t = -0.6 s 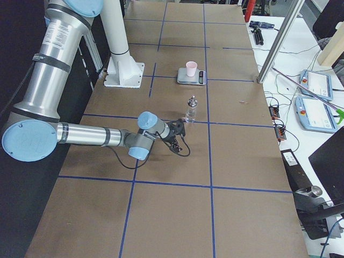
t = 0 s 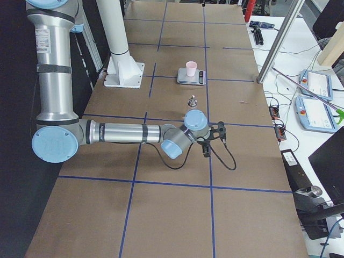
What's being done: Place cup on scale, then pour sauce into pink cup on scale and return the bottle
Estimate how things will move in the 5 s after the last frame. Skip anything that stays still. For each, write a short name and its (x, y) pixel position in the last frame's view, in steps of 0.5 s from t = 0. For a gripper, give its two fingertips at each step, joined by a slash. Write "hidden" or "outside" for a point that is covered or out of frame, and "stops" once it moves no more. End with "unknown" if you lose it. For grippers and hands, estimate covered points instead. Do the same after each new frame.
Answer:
robot's left gripper: (207, 2)/(204, 8) outside/(208, 3) outside outside outside outside/(198, 1) stops
robot's right gripper: (209, 137)/(212, 153) (208, 140)/(215, 156) (190, 151)/(195, 169) (183, 156)/(186, 175) (183, 156)/(187, 174) (183, 156)/(187, 174) (182, 156)/(185, 174) (181, 152)/(183, 170) (180, 152)/(183, 170) (180, 149)/(184, 168) (180, 145)/(184, 163)

